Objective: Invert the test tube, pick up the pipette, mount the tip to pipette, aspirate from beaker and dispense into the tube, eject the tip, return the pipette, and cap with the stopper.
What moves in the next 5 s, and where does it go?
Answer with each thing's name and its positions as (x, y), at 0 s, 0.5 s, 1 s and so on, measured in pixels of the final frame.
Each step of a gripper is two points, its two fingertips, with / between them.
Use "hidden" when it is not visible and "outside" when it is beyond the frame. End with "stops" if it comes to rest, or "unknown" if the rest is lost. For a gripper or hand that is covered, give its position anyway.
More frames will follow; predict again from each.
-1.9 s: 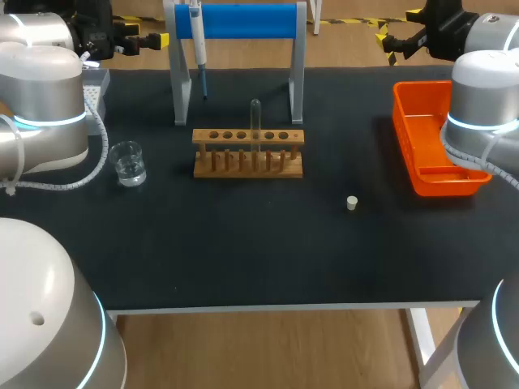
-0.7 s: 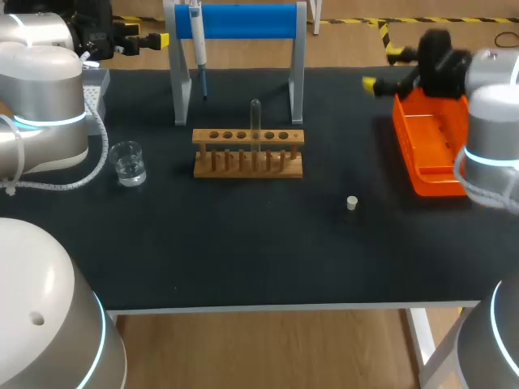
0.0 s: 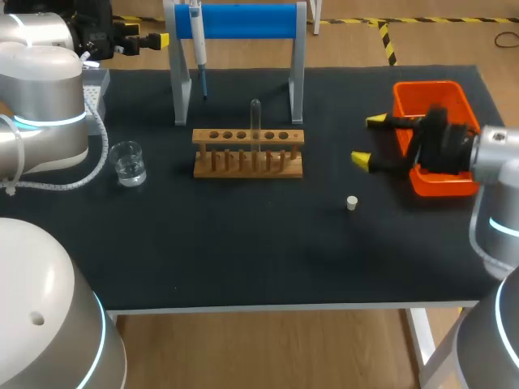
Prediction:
robot's left gripper: (140, 28)/(166, 36) (140, 28)/(166, 36) (140, 28)/(166, 36) (154, 47)/(181, 63) (173, 94)/(200, 116) (177, 116)/(203, 139) stops
robot's right gripper: (351, 153)/(364, 123) (321, 175)/(333, 142) (315, 175)/(327, 142) (315, 175)/(327, 142) (315, 175)/(327, 142) (315, 175)/(327, 142) (315, 175)/(327, 142) (314, 175)/(327, 142) (297, 157)/(305, 125) (278, 141)/(280, 111) (262, 132)/(262, 104)

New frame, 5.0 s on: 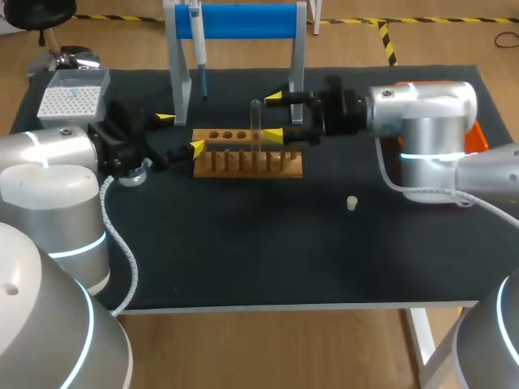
clear glass test tube: (255, 133) (255, 133) (255, 133) (255, 133) (255, 131) (255, 125) (255, 116) (257, 107) (265, 105) (271, 107) (277, 108)
robot's right gripper: (262, 132)/(262, 104) (254, 127)/(252, 102) (246, 127)/(244, 109) (245, 123)/(243, 112) (244, 119)/(243, 113) (243, 111)/(243, 105) (244, 100)/(243, 94) (244, 88)/(244, 82) (255, 81)/(255, 75) (258, 82)/(257, 77) (262, 76)/(263, 76)

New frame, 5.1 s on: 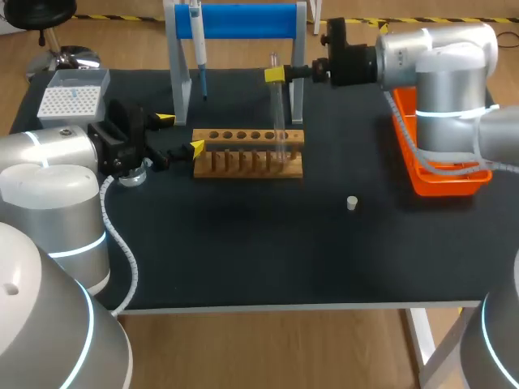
clear glass test tube: (278, 108) (281, 111) (284, 117) (287, 128) (288, 127) stops
robot's left gripper: (176, 120)/(202, 142) (176, 120)/(202, 142) (176, 120)/(201, 142) (176, 120)/(202, 142) (176, 120)/(202, 142) (176, 120)/(202, 142) (189, 110)/(212, 141) (192, 110)/(211, 149) (205, 108)/(221, 152) (230, 110)/(237, 150) (262, 116)/(256, 143)
robot's right gripper: (262, 75)/(263, 76) (262, 73)/(263, 79) (269, 81)/(268, 89) (270, 93)/(269, 101) (272, 97)/(272, 104) stops

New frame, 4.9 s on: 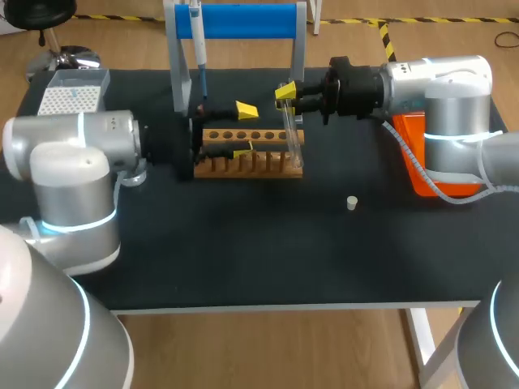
robot's left gripper: (256, 117)/(252, 147) (274, 116)/(270, 143) (296, 125)/(290, 154) (307, 127)/(301, 155) (306, 132)/(302, 153) (305, 136)/(302, 151) (303, 141)/(302, 148) stops
robot's right gripper: (273, 96)/(273, 103) (273, 96)/(273, 103) (273, 96)/(273, 103) (273, 96)/(273, 103) (273, 96)/(273, 103) (273, 96)/(273, 103) (273, 95)/(273, 103) (273, 87)/(273, 111) (273, 83)/(273, 115) (298, 84)/(296, 112) (337, 116)/(337, 126)

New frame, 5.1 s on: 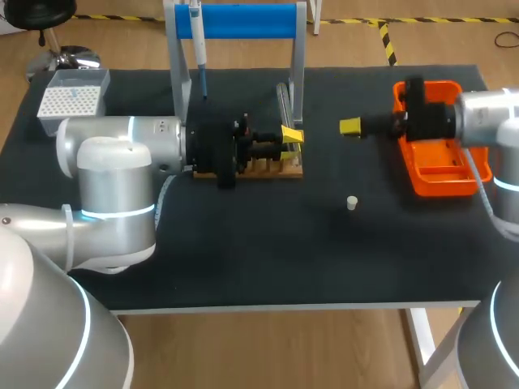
clear glass test tube: (289, 124) (289, 124) (289, 124) (289, 124) (289, 124) (289, 124) (289, 124) (283, 120) (274, 113) (271, 108) (268, 104)
robot's left gripper: (302, 141)/(301, 149) (302, 141)/(301, 149) (302, 141)/(301, 148) (302, 141)/(301, 148) (302, 141)/(301, 148) (302, 141)/(301, 148) (302, 141)/(301, 148) (302, 141)/(301, 148) (284, 113)/(284, 123) (278, 92)/(279, 102) (274, 86)/(276, 95)
robot's right gripper: (338, 126)/(339, 131) (334, 135)/(343, 130) (327, 152)/(336, 136) (315, 164)/(324, 137) (301, 166)/(312, 139) (289, 165)/(301, 137) (283, 165)/(296, 138) stops

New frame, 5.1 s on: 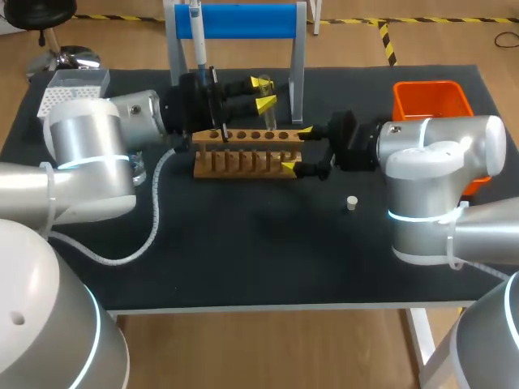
clear glass test tube: (268, 103) (258, 98) (256, 95) (259, 97) (260, 99) (259, 98) (259, 99) (257, 100) (257, 101) stops
robot's left gripper: (274, 86)/(276, 95) (265, 73)/(267, 81) (264, 67)/(266, 75) (270, 70)/(272, 77) (269, 73)/(271, 79) (267, 72)/(269, 79) (268, 74)/(269, 80) (266, 74)/(268, 80) (265, 77)/(267, 83) (266, 79)/(268, 85) (266, 83)/(267, 88)

